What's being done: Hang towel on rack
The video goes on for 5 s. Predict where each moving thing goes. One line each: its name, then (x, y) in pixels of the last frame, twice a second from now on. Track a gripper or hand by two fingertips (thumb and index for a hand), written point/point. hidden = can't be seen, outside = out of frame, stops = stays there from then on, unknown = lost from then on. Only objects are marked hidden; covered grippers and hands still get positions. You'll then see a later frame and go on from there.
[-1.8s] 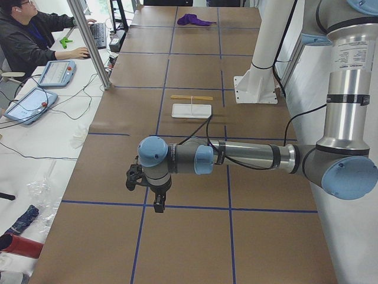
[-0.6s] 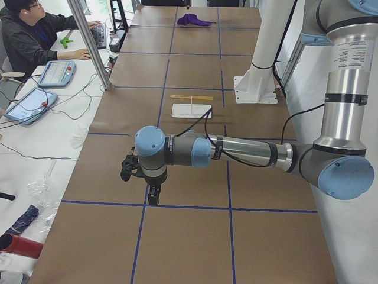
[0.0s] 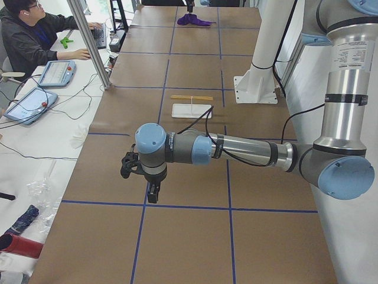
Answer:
purple towel: (193, 20) (191, 20) (190, 20) (188, 21) (171, 11) (159, 14) (154, 20) (155, 29) (157, 37) (165, 43) (172, 48)
hand on the left: (86, 52)/(91, 54) (84, 48)/(90, 49) (83, 44)/(88, 44) (82, 40)/(87, 39) (76, 33)/(82, 34) (70, 35)/(75, 38) (66, 37)/(71, 40) outside outside outside outside
hand on the right: (94, 28)/(102, 27) (94, 27)/(100, 26) (93, 26)/(99, 25) (92, 25)/(97, 24) (91, 24)/(96, 23) (68, 12)/(72, 11) (55, 5)/(58, 3) outside outside outside outside
robot's left gripper: (155, 199)/(160, 177) (155, 199)/(160, 177) (155, 199)/(160, 177) (155, 198)/(160, 176) (147, 184)/(155, 164) (122, 147)/(132, 130) (123, 116)/(131, 100) (131, 82)/(133, 64) (145, 59)/(142, 41) (152, 47)/(148, 30) (154, 47)/(150, 30)
robot's right gripper: (191, 17)/(189, 12) (191, 20)/(189, 15) (191, 21)/(190, 18) (186, 18)/(185, 18) (173, 7)/(173, 7) (159, 6)/(159, 5) (151, 15)/(151, 15) (151, 21)/(151, 21) (163, 31)/(163, 31) (170, 37)/(170, 36) (173, 38)/(172, 37)

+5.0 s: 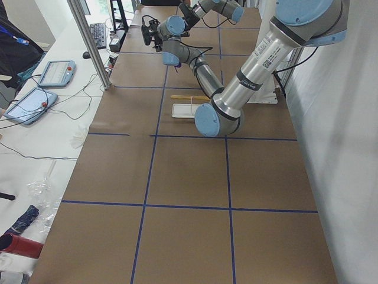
purple towel: (172, 49) (171, 48) (171, 48) (172, 49) (172, 49) (172, 49) (172, 49) (172, 50) (171, 57) (169, 66) (171, 64)
robot's left gripper: (154, 47)/(150, 30) (155, 48)/(151, 31) (157, 49)/(153, 33) (161, 49)/(158, 33) (164, 49)/(161, 34) (164, 49)/(161, 35) (164, 43)/(162, 39) (163, 41)/(163, 41) stops
robot's right gripper: (173, 38)/(172, 37) (171, 36)/(170, 36) (170, 35)/(169, 35) (172, 37)/(171, 37) (172, 37)/(172, 37) (172, 37)/(172, 36) (172, 37)/(172, 36) (172, 37)/(172, 36) (175, 38)/(173, 34) (180, 38)/(175, 27) (190, 31)/(184, 20)

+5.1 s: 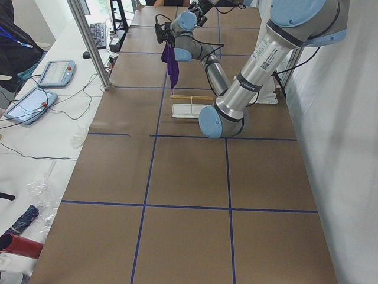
purple towel: (171, 63) (178, 62) (183, 69) (187, 82) (189, 94) (184, 101) stops
robot's left gripper: (165, 39)/(165, 39) (170, 39)/(170, 38) (184, 44)/(184, 44) (188, 59)/(187, 59) (182, 89)/(181, 89) (177, 109)/(177, 109) (177, 111)/(175, 107) (173, 109)/(169, 100) (160, 110)/(161, 101) (150, 120)/(157, 110) (141, 149)/(150, 135)
robot's right gripper: (192, 29)/(186, 19) (192, 22)/(186, 13) (186, 14)/(181, 6) (187, 15)/(182, 8) (188, 16)/(184, 9) (187, 16)/(184, 10) (188, 17)/(184, 11) (188, 17)/(184, 11) (188, 17)/(185, 10) (188, 12)/(187, 8) (185, 9)/(184, 4)

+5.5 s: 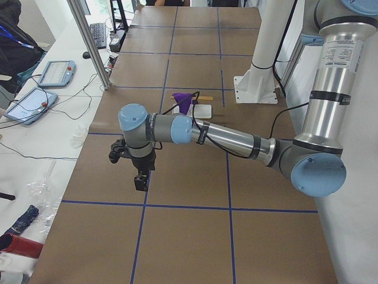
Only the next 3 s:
robot's left gripper: (146, 190)/(153, 171) (154, 201)/(159, 181) (158, 211)/(163, 190) (161, 208)/(165, 187) stops

